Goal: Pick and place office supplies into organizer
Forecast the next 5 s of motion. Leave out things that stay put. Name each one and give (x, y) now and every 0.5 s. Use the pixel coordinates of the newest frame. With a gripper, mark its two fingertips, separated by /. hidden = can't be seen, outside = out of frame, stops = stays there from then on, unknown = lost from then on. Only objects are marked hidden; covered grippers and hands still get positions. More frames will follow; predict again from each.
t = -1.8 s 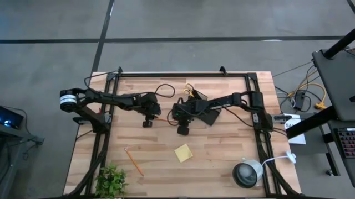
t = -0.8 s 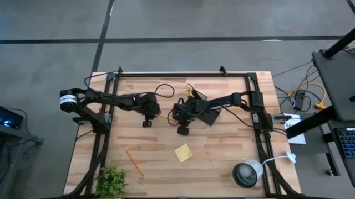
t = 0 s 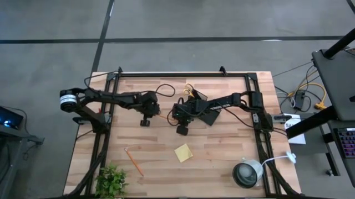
orange pencil: (166, 118) (172, 95) hidden hidden hidden hidden (195, 98) (195, 98) (195, 98) hidden (195, 98)
robot's left gripper: (157, 113)/(157, 113) (156, 90)/(156, 90) (171, 80)/(171, 80) (181, 82)/(181, 82) (190, 83)/(190, 84) (190, 83)/(187, 86) (172, 95)/(172, 101) (155, 98)/(156, 102) (157, 97)/(158, 102) (137, 123)/(137, 128) (128, 141)/(127, 146)
robot's right gripper: (180, 124)/(180, 124) (197, 132)/(197, 131) (211, 141)/(212, 140) (208, 142)/(209, 141) (209, 144)/(209, 143) (209, 143)/(210, 143) (207, 140)/(207, 140) (197, 134)/(198, 133) (185, 128)/(185, 128) (173, 113)/(173, 112) (180, 123)/(181, 122)

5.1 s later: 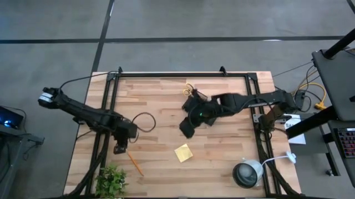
robot's left gripper: (128, 143)/(127, 148) (129, 145)/(127, 150) (128, 149)/(125, 154) (129, 149)/(126, 153) (130, 147)/(128, 152) (131, 140)/(128, 146) (133, 142)/(131, 148) (130, 156)/(127, 161) (127, 163)/(126, 165) (128, 163)/(128, 164) (151, 139)/(150, 139)
robot's right gripper: (180, 125)/(180, 125) (176, 143)/(176, 142) (164, 153)/(164, 152) (158, 172)/(158, 170) (139, 173)/(140, 172) (137, 168)/(137, 166) (138, 168)/(138, 167) (150, 156)/(150, 155) (156, 149)/(156, 148) (156, 148)/(156, 147) (162, 140)/(162, 139)

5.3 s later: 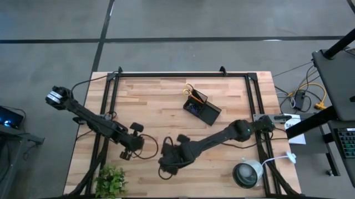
orange pencil: (173, 150) (173, 150) (174, 150) (174, 150) (174, 150) (174, 150) (173, 150) (173, 151) (167, 152) (161, 153) (160, 153)
yellow sticky note pad: hidden hidden (184, 152) (187, 146) (192, 137) stops
robot's left gripper: (142, 146)/(141, 146) (139, 152)/(139, 153) (139, 149)/(138, 150) (139, 148)/(139, 149) (140, 148)/(140, 149) (140, 151)/(140, 152) (138, 151)/(138, 151) (135, 147)/(135, 147) (136, 147)/(136, 148) (136, 148)/(136, 148) (152, 148)/(151, 149)
robot's right gripper: (173, 153)/(173, 152) (178, 171)/(179, 170) (171, 172)/(172, 172) (182, 157)/(182, 156) (183, 160)/(184, 159) (176, 143)/(177, 142) (171, 139)/(172, 138) (176, 133)/(177, 133) (167, 141)/(167, 140) (164, 152)/(165, 151) (174, 172)/(174, 170)

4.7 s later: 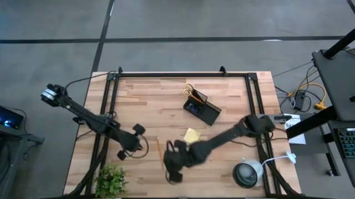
orange pencil: (160, 153) (160, 153) (160, 153) (161, 152) (161, 151) hidden (150, 152) (152, 154) (154, 155) (156, 154) (164, 148)
robot's left gripper: (142, 149)/(142, 150) (155, 149)/(154, 150) (160, 147)/(159, 148) (161, 146)/(160, 147) (165, 144)/(165, 144) (163, 142)/(163, 142) (147, 141)/(147, 141) (146, 150)/(146, 150) (152, 159)/(152, 159) (153, 164)/(153, 164) (172, 153)/(172, 153)
robot's right gripper: (169, 163)/(170, 162) (172, 173)/(173, 170) (172, 172)/(173, 168) (173, 172)/(174, 169) (175, 171)/(176, 168) (177, 173)/(178, 170) (177, 172)/(178, 169) (172, 176)/(173, 173) (170, 173)/(172, 171) (177, 176)/(179, 173) (176, 171)/(179, 169)

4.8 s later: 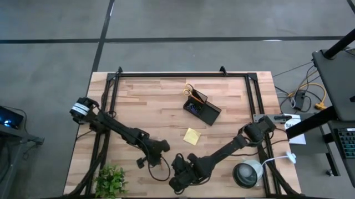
orange pencil: (160, 154) (170, 141) (175, 138) stops
robot's left gripper: (161, 164)/(160, 165) (173, 137)/(173, 138) (179, 122)/(179, 122) (168, 127)/(168, 127) (161, 128)/(161, 128) (151, 130)/(151, 130) stops
robot's right gripper: (176, 173)/(178, 171) (188, 161)/(190, 159) (187, 163)/(189, 163) (190, 165)/(192, 164) (185, 156)/(185, 156) (183, 155)/(183, 155) (182, 153)/(182, 153) (182, 152)/(182, 152) stops

